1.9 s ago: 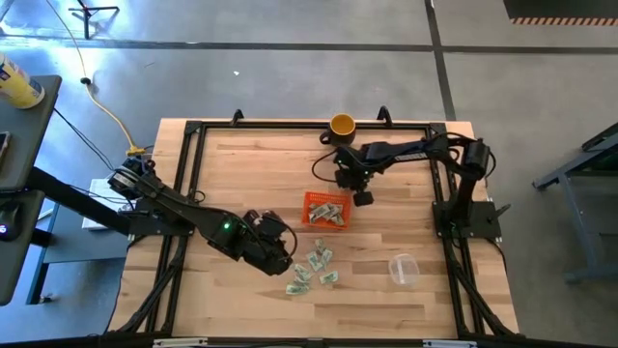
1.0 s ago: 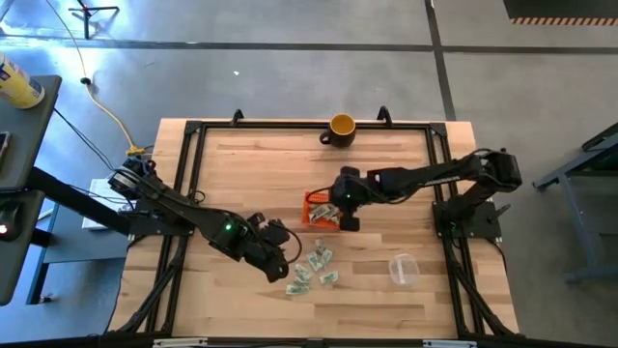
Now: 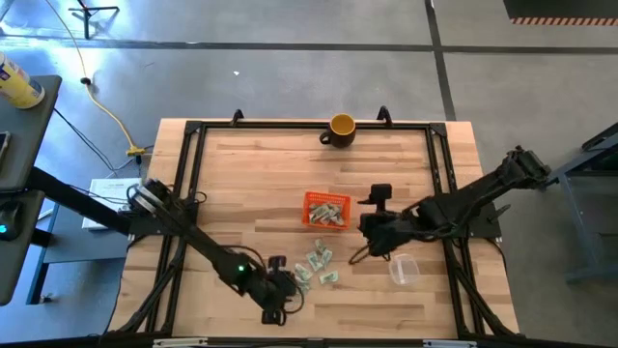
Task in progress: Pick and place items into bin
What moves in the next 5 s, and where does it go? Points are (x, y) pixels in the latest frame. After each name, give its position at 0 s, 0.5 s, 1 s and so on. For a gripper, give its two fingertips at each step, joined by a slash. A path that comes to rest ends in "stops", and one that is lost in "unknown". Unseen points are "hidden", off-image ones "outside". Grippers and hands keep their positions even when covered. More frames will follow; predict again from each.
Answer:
small pale green packet: (296, 289) (296, 289) hidden hidden hidden hidden hidden (325, 209) (325, 209) (325, 209) hidden
robot's left gripper: (294, 287)/(292, 301) (295, 282)/(295, 299) (296, 284)/(295, 299) (296, 284)/(295, 287) (303, 245)/(303, 247) (324, 190)/(325, 199) (296, 235)/(298, 247) (309, 280)/(306, 293) (306, 277)/(304, 287) (290, 268)/(290, 271) (316, 209)/(317, 212)
robot's right gripper: (357, 226)/(358, 204) (360, 226)/(363, 204) (365, 223)/(369, 202) (375, 216)/(379, 195) (375, 204)/(382, 184) (379, 192)/(384, 171) (372, 195)/(375, 175) (379, 209)/(381, 190) (381, 205)/(384, 186) (380, 202)/(384, 182) (380, 187)/(386, 168)

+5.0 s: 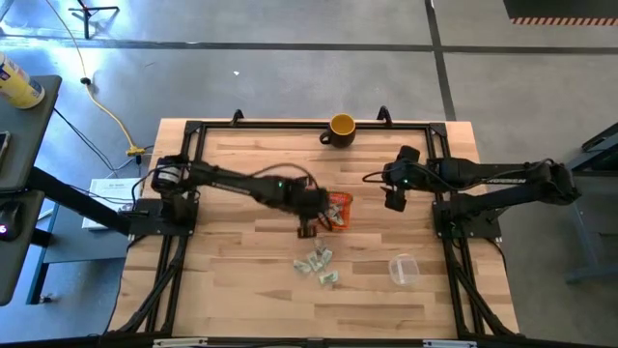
small pale green packet: (328, 277) (328, 277) (328, 277) (328, 277) (328, 277) (328, 277) (326, 276) hidden hidden hidden (324, 214)
small pale green packet: (321, 247) (321, 247) (321, 247) (321, 247) (321, 247) (321, 247) (321, 247) (320, 242) (320, 234) stops
small pale green packet: (325, 257) (325, 257) (325, 257) (325, 257) (325, 257) (325, 257) (325, 257) (326, 249) (327, 238) stops
robot's left gripper: (316, 209)/(317, 212) (320, 200)/(321, 214) (308, 269)/(304, 287) (299, 258)/(298, 273) (275, 266)/(276, 281) (255, 257)/(255, 272) (251, 258)/(249, 273) (253, 256)/(252, 271) (257, 255)/(256, 270) (276, 248)/(275, 263) (299, 255)/(296, 270)
robot's right gripper: (380, 187)/(386, 168) (381, 188)/(387, 169) (382, 195)/(386, 177) (381, 214)/(380, 194) (360, 250)/(356, 230) (343, 286)/(341, 264) (336, 289)/(334, 270) (334, 274)/(333, 273) (341, 225)/(341, 225) (334, 216)/(334, 210) (353, 223)/(349, 205)

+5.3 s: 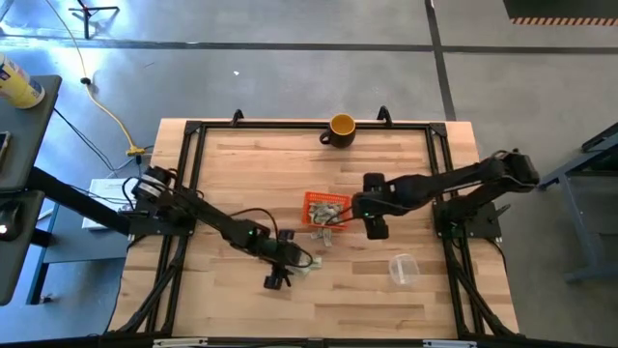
small pale green packet: (302, 267) hidden (323, 206) (324, 207) (326, 208) (326, 208) (323, 202) stops
robot's left gripper: (298, 262)/(294, 276) (301, 262)/(300, 265) (304, 226)/(304, 229) (321, 204)/(322, 216) (290, 239)/(290, 250) (280, 256)/(280, 261) (285, 251)/(285, 255) (295, 258)/(295, 266) (310, 249)/(312, 263) (317, 249)/(322, 262) (312, 256)/(312, 257)
robot's right gripper: (363, 218)/(362, 200) (362, 215)/(363, 197) (361, 213)/(362, 194) (357, 221)/(357, 203) (348, 245)/(344, 227) (337, 241)/(337, 241) (335, 227)/(335, 227) (343, 263)/(337, 252) (364, 236)/(364, 218) (390, 223)/(390, 206) (388, 217)/(391, 199)

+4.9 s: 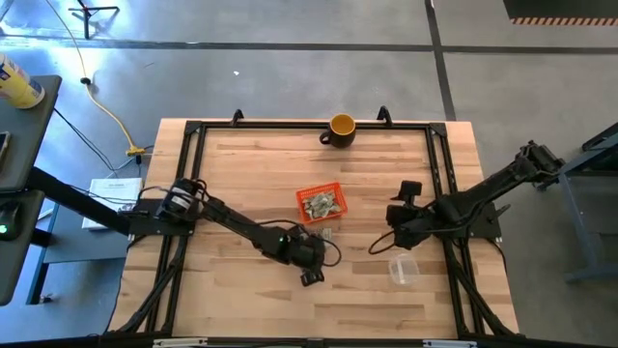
small pale green packet: (320, 234) hidden hidden hidden hidden hidden hidden hidden (327, 199) stops
robot's left gripper: (315, 255)/(316, 259) (323, 216)/(323, 217) (326, 194)/(328, 203) (314, 241)/(315, 259) (319, 237)/(322, 248) (318, 231)/(320, 242) (318, 236)/(318, 238) (328, 207)/(328, 209) (316, 206)/(318, 227) (280, 230)/(281, 253) (269, 225)/(266, 248)
robot's right gripper: (388, 217)/(390, 200) (391, 209)/(395, 192) (394, 211)/(399, 195) (395, 214)/(399, 199) (394, 216)/(397, 200) (393, 215)/(397, 199) (393, 214)/(398, 199) (393, 212)/(398, 197) (376, 227)/(379, 211) (335, 251)/(340, 237) (320, 252)/(330, 241)

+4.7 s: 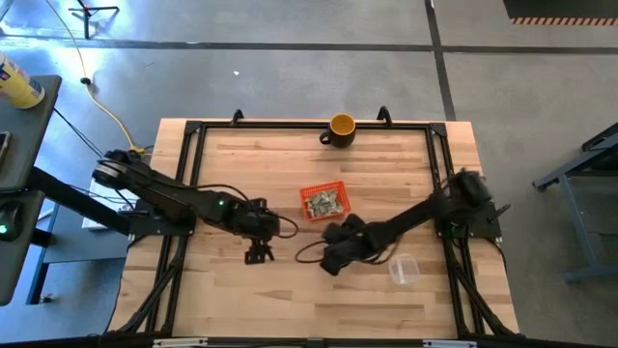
robot's left gripper: (272, 226)/(272, 249) (269, 225)/(265, 249) (266, 225)/(264, 248) (263, 228)/(268, 250) (276, 222)/(288, 236) (307, 234)/(301, 252) (273, 176)/(269, 195) (256, 195)/(253, 211) (243, 198)/(243, 212) stops
robot's right gripper: (325, 249)/(333, 236) (329, 249)/(332, 244) (328, 216)/(328, 215) (327, 200)/(329, 191) (350, 193)/(355, 176) (374, 226)/(369, 210) (414, 195)/(410, 182) (404, 195)/(402, 183) (390, 191)/(391, 180) stops

